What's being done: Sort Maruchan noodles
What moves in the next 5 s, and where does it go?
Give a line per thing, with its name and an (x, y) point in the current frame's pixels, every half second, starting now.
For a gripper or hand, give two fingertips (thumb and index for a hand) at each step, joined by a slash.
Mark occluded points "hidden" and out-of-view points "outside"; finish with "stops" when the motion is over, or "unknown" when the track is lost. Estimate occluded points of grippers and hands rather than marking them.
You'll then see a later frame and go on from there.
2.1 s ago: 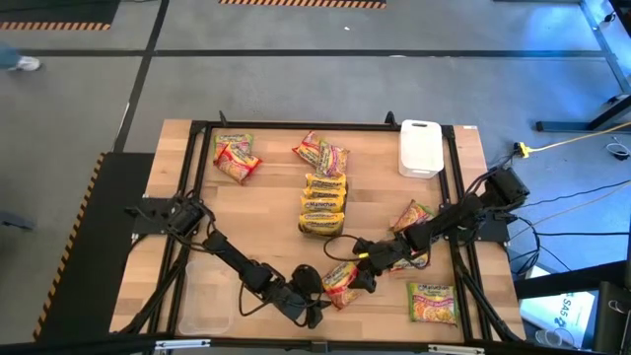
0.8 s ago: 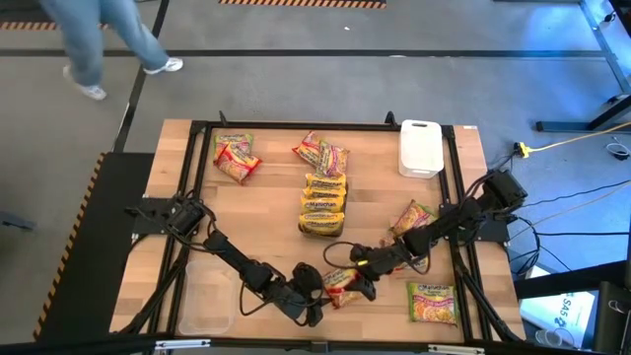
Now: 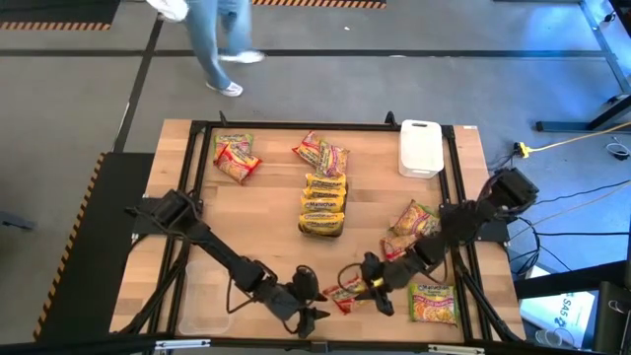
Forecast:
red Maruchan noodle packet: (348, 294) (352, 295) (355, 297) (353, 296) (345, 293) (342, 293) (334, 287) (286, 282) (217, 268) (209, 271) (215, 274)
hand on the left: (165, 19)/(160, 18) outside (294, 5)/(288, 7) outside outside outside outside outside outside outside outside
robot's left gripper: (328, 300)/(330, 314) (338, 289)/(340, 306) (339, 281)/(343, 297) (344, 283)/(347, 299) (342, 286)/(345, 302) (342, 293)/(343, 300) (332, 288)/(332, 295) (287, 279)/(287, 288) (214, 269)/(215, 277) (205, 272)/(206, 279) (215, 274)/(216, 281)
robot's right gripper: (355, 298)/(354, 292) (359, 303)/(358, 296) (361, 305)/(360, 299) (356, 302)/(354, 296) (347, 302)/(345, 295) (347, 302)/(344, 292) (366, 315)/(359, 297) (369, 315)/(363, 296) (364, 305)/(361, 286) stops

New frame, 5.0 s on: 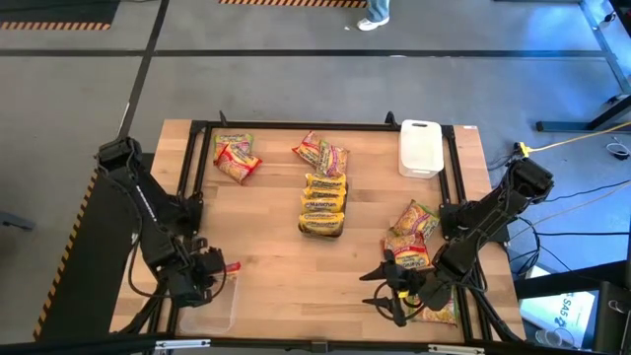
red Maruchan noodle packet: (406, 252) (406, 252) (406, 252) (406, 252) (406, 252) (406, 252) (396, 264) (373, 276) (361, 281) (360, 280) (357, 278)
robot's left gripper: (215, 274)/(216, 281) (211, 272)/(212, 283) (213, 269)/(214, 279) (226, 258)/(228, 268) (265, 244)/(266, 253) (297, 245)/(300, 255) (308, 250)/(310, 260) (308, 256)/(310, 266) (318, 263)/(320, 273) (341, 281)/(343, 291) (338, 292)/(339, 301)
robot's right gripper: (362, 301)/(360, 282) (362, 301)/(360, 282) (363, 303)/(361, 284) (363, 303)/(361, 284) (375, 277)/(377, 260) (400, 259)/(404, 251) (398, 251)/(398, 251) (365, 280)/(365, 278) (379, 298)/(379, 296) (381, 298)/(382, 291) (356, 271)/(360, 255)

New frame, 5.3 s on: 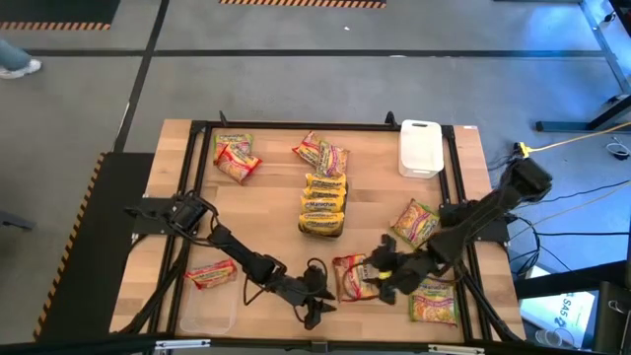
robot's left gripper: (335, 299)/(336, 309) (335, 291)/(337, 301) (334, 283)/(336, 293) (335, 276)/(337, 285) (341, 279)/(342, 289) (333, 288)/(334, 298) (338, 279)/(340, 292) (337, 273)/(338, 286) (342, 277)/(343, 292) (342, 279)/(343, 293) (341, 284)/(341, 292)
robot's right gripper: (362, 280)/(364, 264) (372, 275)/(377, 267) (363, 278)/(368, 271) (353, 280)/(358, 271) (350, 283)/(352, 273) (355, 291)/(355, 287) (355, 293)/(355, 289) (357, 295)/(357, 291) (352, 292)/(352, 288) (345, 290)/(344, 286) (349, 295)/(348, 285)

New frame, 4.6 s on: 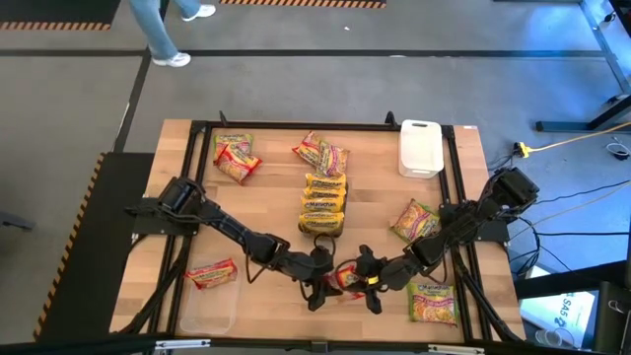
red Maruchan noodle packet: (347, 282) (349, 283) (356, 282) (360, 278) (361, 275) (360, 276) (359, 279) (356, 281) (351, 283) stops
black floor mat with striped edges: (303, 3) (303, 3) (303, 3) (322, 3) (340, 3) (328, 5) (304, 7) (283, 9) (264, 11) (244, 13) (225, 17)
robot's left gripper: (342, 280)/(342, 293) (341, 284)/(341, 293) (349, 282)/(349, 291) (355, 273)/(355, 283) (356, 274)/(355, 284) (356, 271)/(356, 283) (342, 268)/(340, 287) (342, 259)/(341, 278) (346, 268)/(346, 285) (344, 275)/(344, 290) (343, 281)/(343, 287)
robot's right gripper: (342, 288)/(342, 284) (358, 296)/(357, 284) (381, 293)/(380, 278) (373, 292)/(376, 269) (361, 292)/(361, 269) (359, 281)/(359, 273) (362, 286)/(362, 281) (348, 287)/(348, 283) stops

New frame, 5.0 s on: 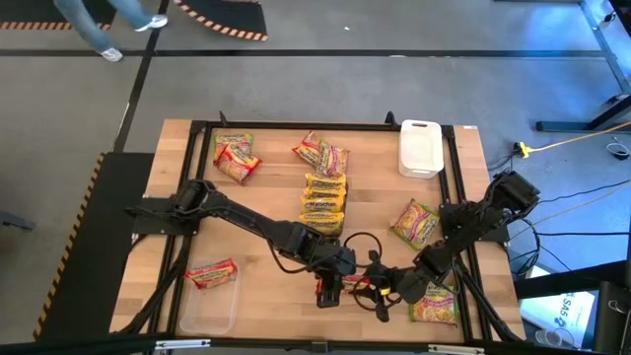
red Maruchan noodle packet: (212, 274) (212, 274) (212, 274) hidden hidden hidden (218, 271) (220, 267) (222, 263) stops
red Maruchan noodle packet: (348, 285) (338, 287) (310, 284) (259, 288) (238, 286) (226, 282) (218, 279) stops
clear plastic container: (210, 297) (210, 297) (210, 297) (210, 297) (212, 296) (214, 295) (216, 294) (218, 291) (221, 288) stops
black floor mat with striped edges: (225, 17) (189, 26) (170, 28) (168, 28) (167, 27) (165, 26) (164, 24) (163, 20) (163, 15) hidden hidden
robot's left gripper: (343, 281)/(343, 287) (337, 284)/(336, 290) (314, 282)/(313, 289) (261, 286)/(261, 294) (213, 286)/(215, 293) (216, 284)/(217, 290) (226, 281)/(227, 287) (226, 273)/(228, 280) (223, 266)/(226, 276) (252, 249)/(257, 259) (311, 281)/(311, 293)
robot's right gripper: (348, 291)/(348, 287) (356, 301)/(354, 296) (362, 313)/(355, 292) (359, 307)/(353, 284) (358, 307)/(353, 284) (358, 306)/(352, 283) (357, 306)/(352, 283) (357, 306)/(352, 283) (357, 306)/(352, 283) (355, 302)/(351, 279) (364, 285)/(363, 264)

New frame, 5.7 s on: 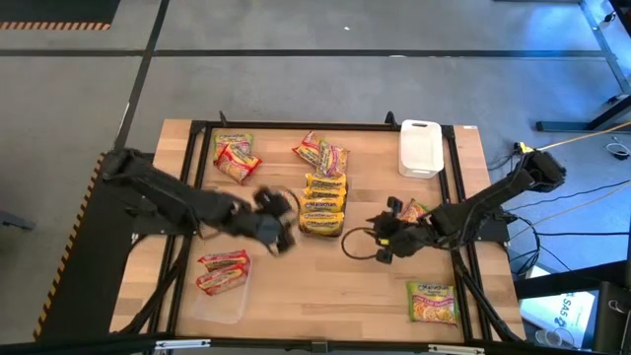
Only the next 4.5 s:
red Maruchan noodle packet: (237, 163) (237, 163) (239, 165) (255, 189) (266, 218) (280, 244) (302, 276) (321, 293) (324, 289) (328, 286)
robot's left gripper: (296, 212)/(300, 220) (240, 162)/(241, 163) (238, 163)/(238, 164) (253, 187)/(254, 187) (267, 217)/(267, 218) (281, 242)/(281, 242) (299, 273)/(299, 273) (337, 288)/(337, 288) (323, 310)/(323, 310) (309, 304)/(309, 304)
robot's right gripper: (364, 231)/(366, 223) (367, 229)/(369, 222) (366, 229)/(368, 222) (366, 228)/(368, 221) (366, 228)/(368, 221) (366, 228)/(368, 222) (366, 232)/(368, 225) (365, 264)/(365, 256) (355, 279)/(358, 264) (341, 285)/(346, 271)

